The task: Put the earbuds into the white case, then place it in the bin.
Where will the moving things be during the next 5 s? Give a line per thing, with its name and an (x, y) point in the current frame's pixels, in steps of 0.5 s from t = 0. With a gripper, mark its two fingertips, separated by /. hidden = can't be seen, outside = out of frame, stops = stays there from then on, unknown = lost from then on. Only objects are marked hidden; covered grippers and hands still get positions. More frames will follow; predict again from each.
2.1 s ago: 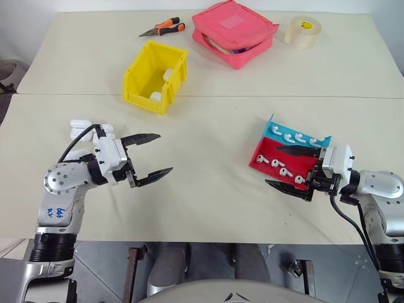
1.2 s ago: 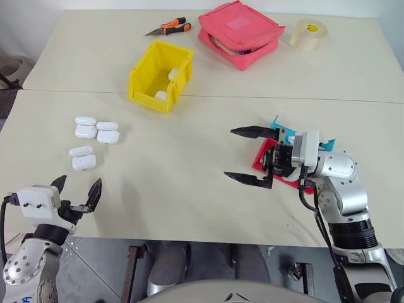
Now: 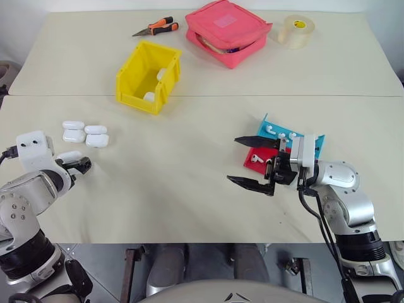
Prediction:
white earbud case: (71, 162) (72, 162) (85, 155) (150, 138) (231, 152) (240, 162) (234, 166) (234, 168) (234, 167) (232, 164) (226, 160)
white earbud: hidden hidden hidden hidden (300, 180) (300, 181) (302, 182) (302, 180) (301, 179) (297, 173) (288, 160)
left gripper: (60, 162)/(88, 162) (63, 163)/(90, 162) (76, 158)/(101, 159) (142, 132)/(165, 151) (227, 140)/(241, 171) (236, 149)/(249, 182) (230, 153)/(243, 186) (230, 154)/(243, 187) (230, 153)/(244, 186) (228, 151)/(241, 183) (223, 149)/(234, 179)
right gripper: (234, 140)/(227, 176) (235, 139)/(226, 175) (236, 140)/(228, 177) (260, 149)/(248, 184) (333, 165)/(308, 192) (323, 170)/(304, 198) (299, 169)/(291, 192) (299, 172)/(294, 186) (297, 174)/(295, 184) (294, 170)/(292, 178) (287, 155)/(283, 164)

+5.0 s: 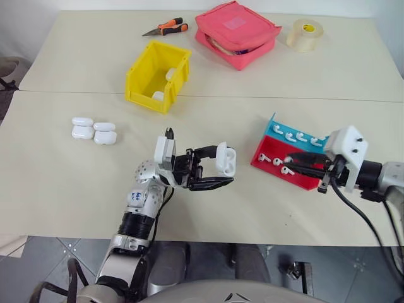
white earbud case: (226, 160) (229, 156) (231, 152) (231, 151) (230, 151) (229, 150) (223, 153) (214, 158) (218, 157) stops
white earbud: (288, 160) (260, 139) (240, 130) (249, 122) (237, 140) (235, 142) (228, 146) (217, 150) (221, 150) stops
left gripper: (223, 149)/(234, 179) (227, 146)/(237, 176) (229, 142)/(238, 173) (229, 141)/(239, 170) (229, 142)/(239, 171) (227, 141)/(238, 170) (221, 142)/(232, 172) (211, 145)/(222, 176) (215, 145)/(226, 176) (218, 145)/(229, 176) (218, 144)/(230, 175)
right gripper: (287, 155)/(283, 164) (260, 133)/(254, 141) (240, 123)/(233, 132) (249, 115)/(242, 124) (237, 133)/(231, 141) (253, 131)/(240, 149) (288, 140)/(268, 167) (335, 147)/(313, 175) (333, 124)/(315, 150) (325, 119)/(313, 142) (320, 128)/(314, 145)

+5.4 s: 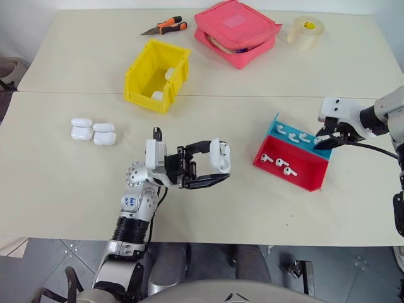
white earbud case: (220, 156) (222, 154) (225, 153) (229, 147) (231, 140) (232, 136) (230, 136) (226, 145) (222, 155) (210, 154) (158, 127)
white earbud: (223, 148) (226, 147) (229, 146) (233, 140) (236, 133) (236, 129) (236, 127) hidden hidden hidden hidden
white earbud: (319, 142) (318, 139) (317, 134) (299, 130) (260, 131) (241, 134) (239, 136) hidden hidden hidden hidden
left gripper: (218, 144)/(230, 175) (220, 143)/(232, 174) (223, 141)/(235, 172) (226, 136)/(238, 167) (229, 131)/(241, 160) (229, 128)/(241, 156) (227, 127)/(239, 155) (225, 135)/(234, 162) (223, 142)/(228, 169) (210, 142)/(216, 166) (151, 120)/(169, 131)
right gripper: (316, 134)/(314, 148) (316, 133)/(314, 144) (316, 130)/(313, 139) (299, 126)/(295, 135) (260, 127)/(255, 136) (241, 128)/(236, 138) (238, 132)/(233, 141) (234, 139)/(230, 146) (230, 146)/(228, 151) (242, 152)/(238, 159) (275, 131)/(255, 153)

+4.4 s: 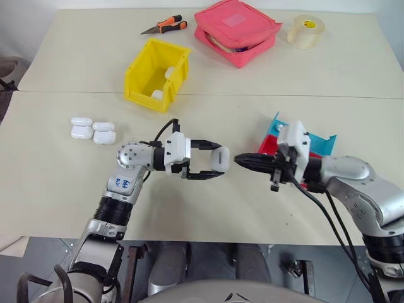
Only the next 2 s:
white earbud case: (220, 160) (169, 132) (132, 105) (141, 94) (148, 86)
left gripper: (222, 146)/(225, 173) (163, 125)/(179, 138) (121, 101)/(145, 105) (131, 83)/(156, 93) (139, 78)/(162, 98)
right gripper: (235, 157)/(234, 160) (268, 135)/(252, 154) (290, 121)/(263, 149) stops

